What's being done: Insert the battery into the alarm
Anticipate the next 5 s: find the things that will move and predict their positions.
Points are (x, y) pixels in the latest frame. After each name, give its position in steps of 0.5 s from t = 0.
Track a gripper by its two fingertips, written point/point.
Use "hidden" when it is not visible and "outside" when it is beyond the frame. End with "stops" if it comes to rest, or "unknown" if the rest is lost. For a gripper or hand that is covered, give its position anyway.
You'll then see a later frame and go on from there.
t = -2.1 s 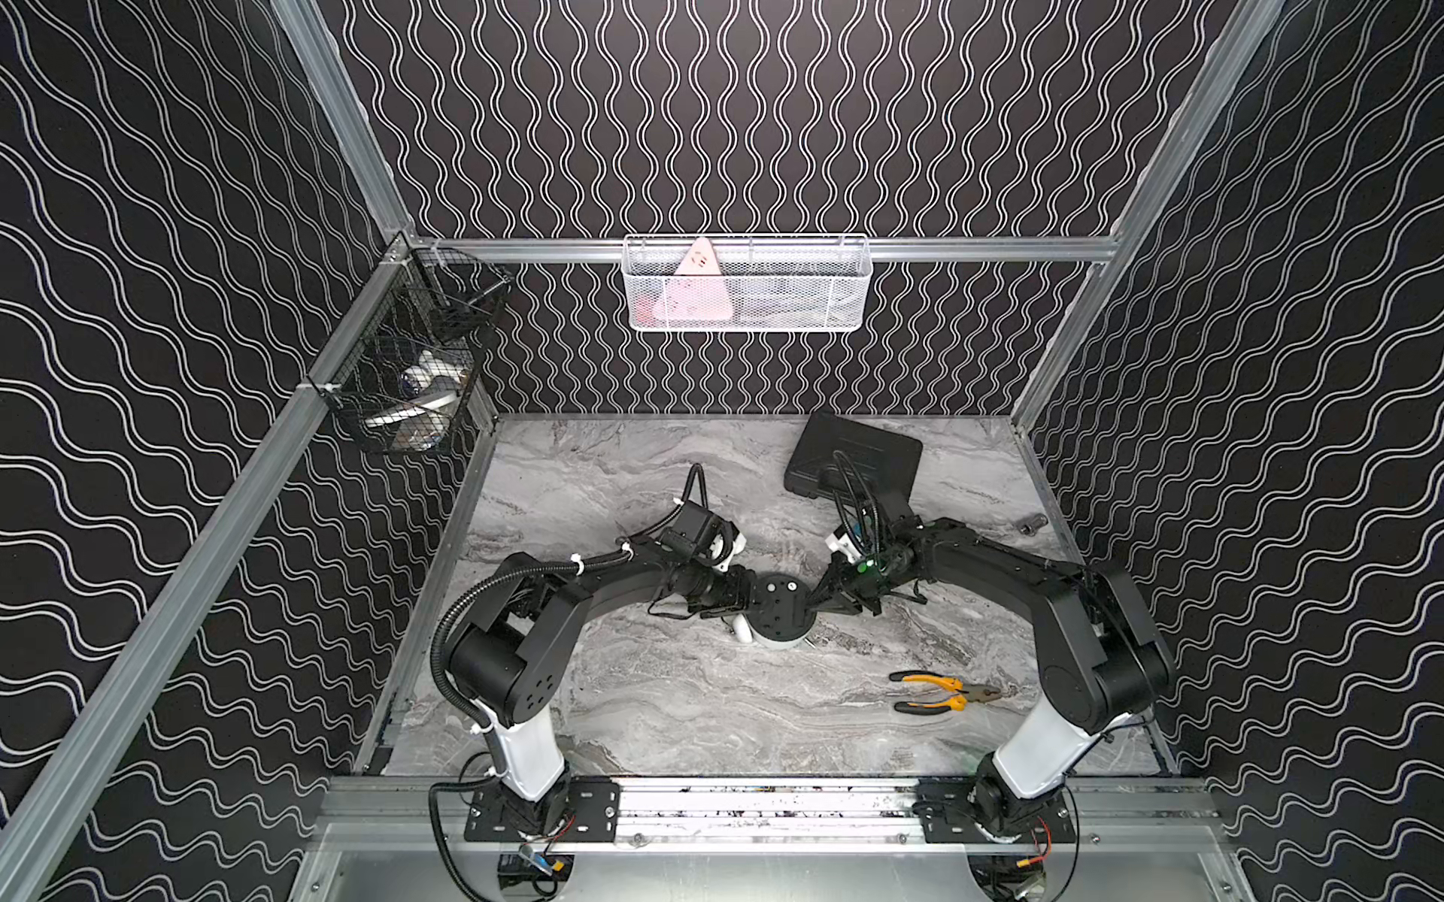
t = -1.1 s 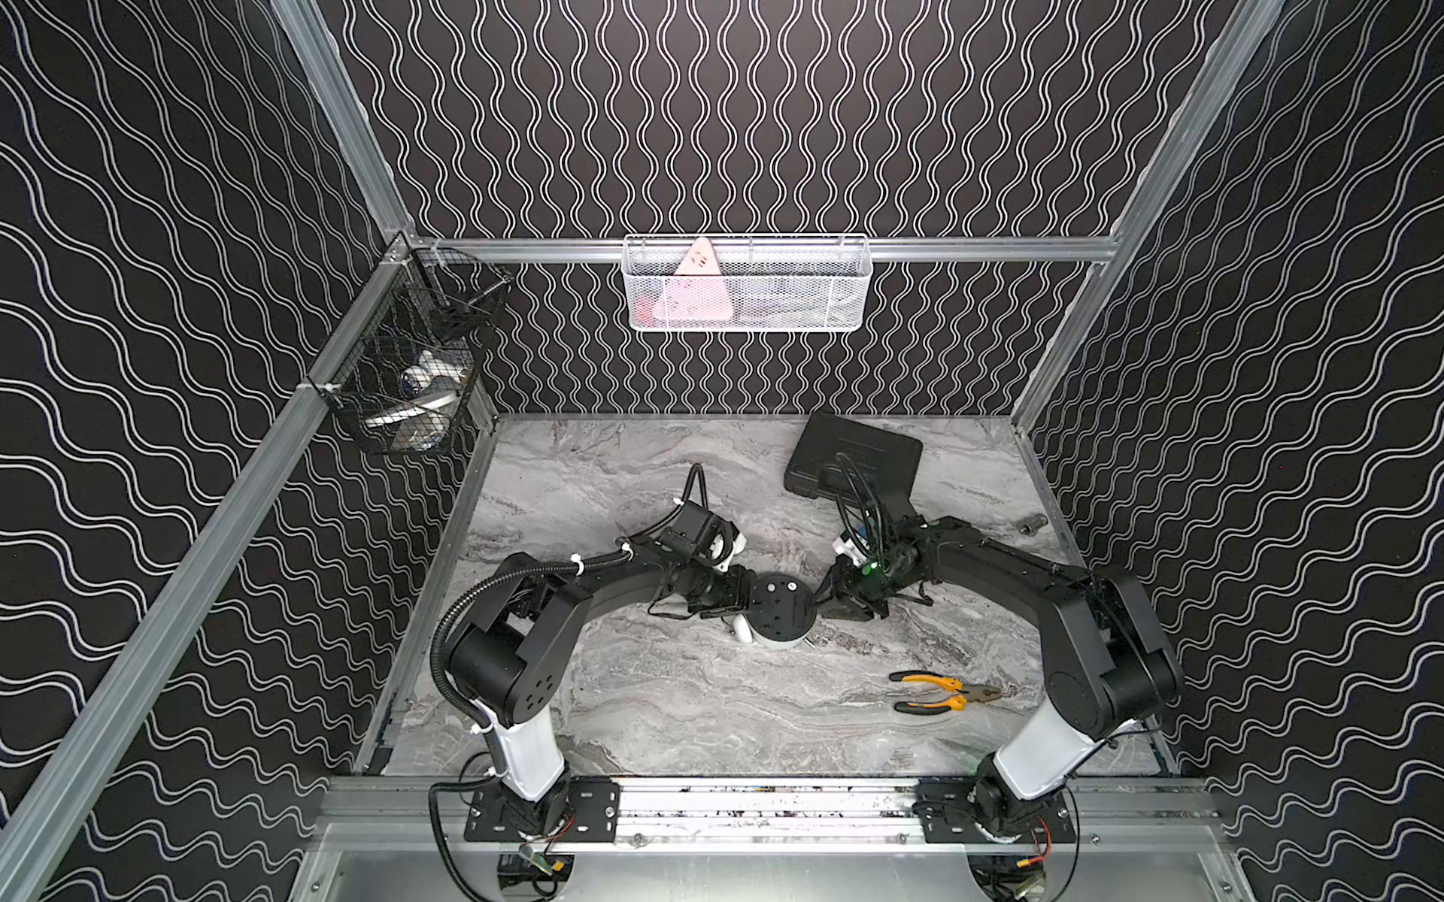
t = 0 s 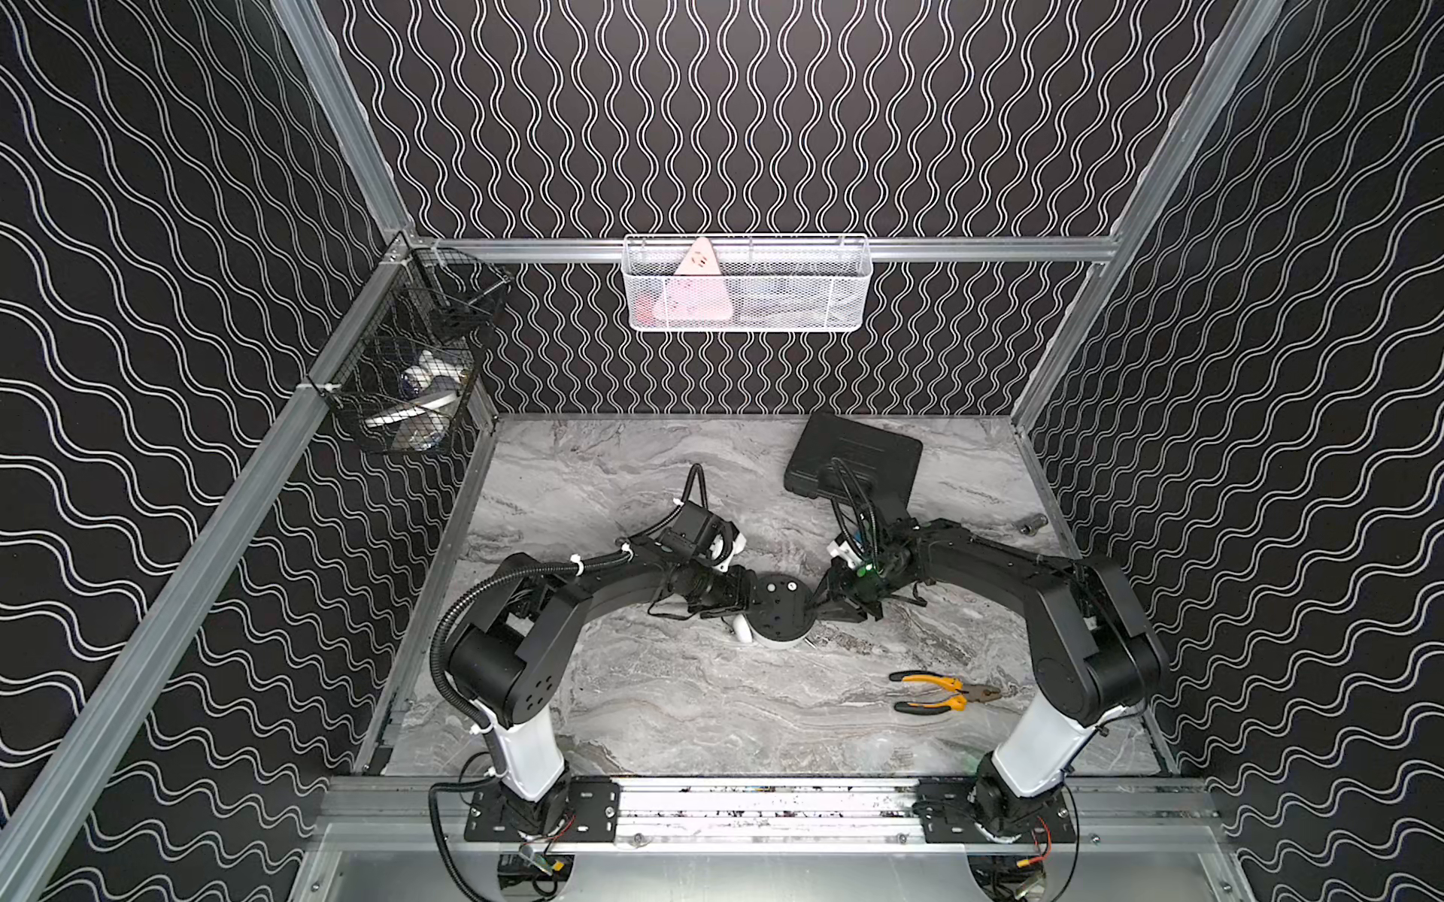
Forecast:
robot's left gripper: (741, 612)/(767, 608) (740, 612)/(767, 608) (741, 612)/(765, 609) (743, 612)/(767, 609) (742, 612)/(766, 609) (742, 612)/(766, 609) (743, 610)/(766, 607) (740, 611)/(764, 609) (727, 604)/(764, 601) (720, 582)/(758, 573) (710, 607)/(726, 594)

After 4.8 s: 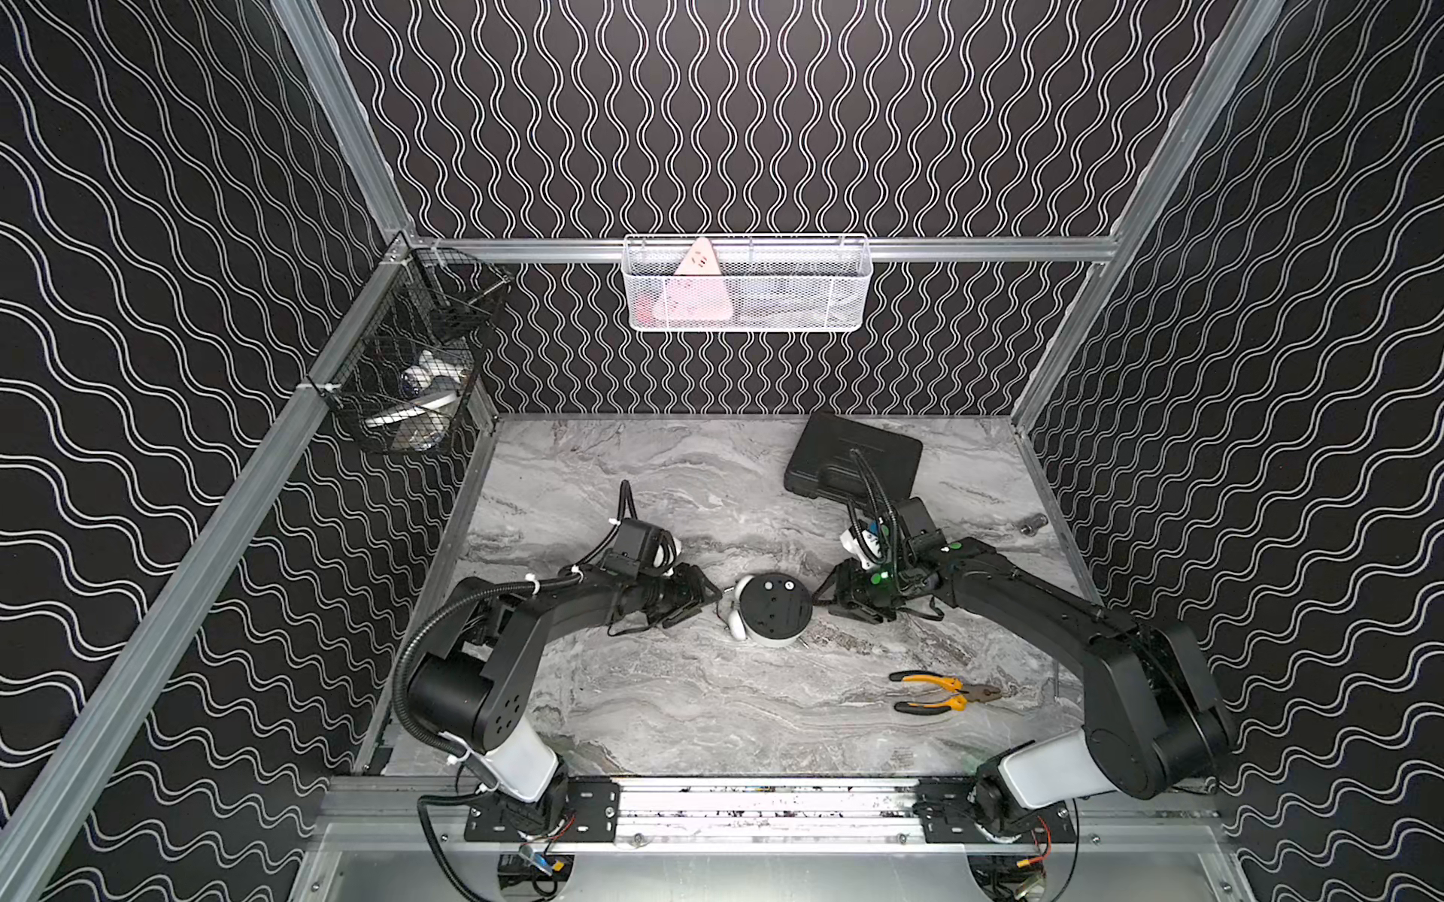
white twin-bell alarm clock: (772, 607) (772, 607) (773, 599) (758, 588) (732, 587) (721, 585) (726, 584) (726, 584) (726, 584) (728, 589) (732, 600)
robot's left gripper: (700, 608)/(721, 594) (723, 603)/(731, 594) (727, 588)/(729, 586) (723, 556)/(725, 555) (701, 555)/(704, 553) (712, 550)/(715, 549) (717, 549)/(720, 547) (718, 547)/(721, 545) (692, 557)/(738, 529) (647, 569)/(696, 540) (656, 590)/(703, 564)
robot's right gripper: (812, 601)/(829, 610) (809, 600)/(826, 609) (809, 599)/(826, 607) (815, 582)/(832, 588) (773, 578)/(791, 576) (726, 565)/(737, 561) (708, 565)/(719, 562) (712, 560)/(713, 560) (721, 558)/(721, 558) (755, 564)/(756, 564) (774, 581)/(775, 582)

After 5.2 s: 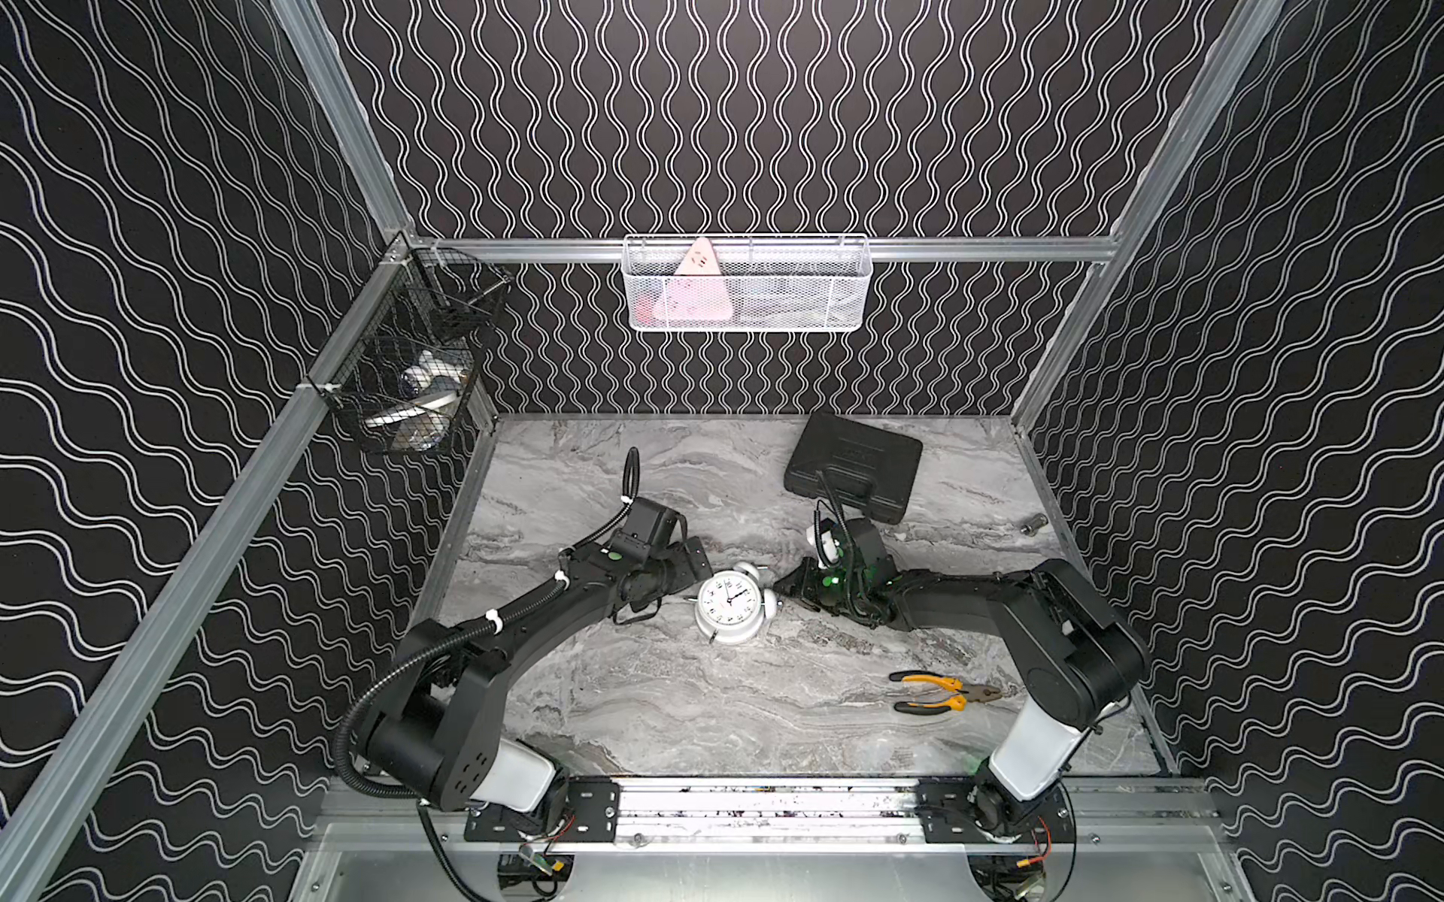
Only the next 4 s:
robot's left gripper: (659, 586)/(707, 563) (679, 580)/(725, 561) (697, 589)/(735, 574) (698, 617)/(735, 600) (674, 597)/(720, 582) (600, 549)/(656, 550) (559, 553)/(613, 552) (570, 540)/(623, 540) (577, 537)/(629, 540)
robot's right gripper: (776, 587)/(776, 587) (781, 582)/(798, 592) (768, 626)/(778, 631) (772, 588)/(781, 594) (782, 571)/(796, 578) (873, 525)/(926, 537) (956, 544)/(1012, 567) (943, 530)/(995, 547) (937, 535)/(989, 550)

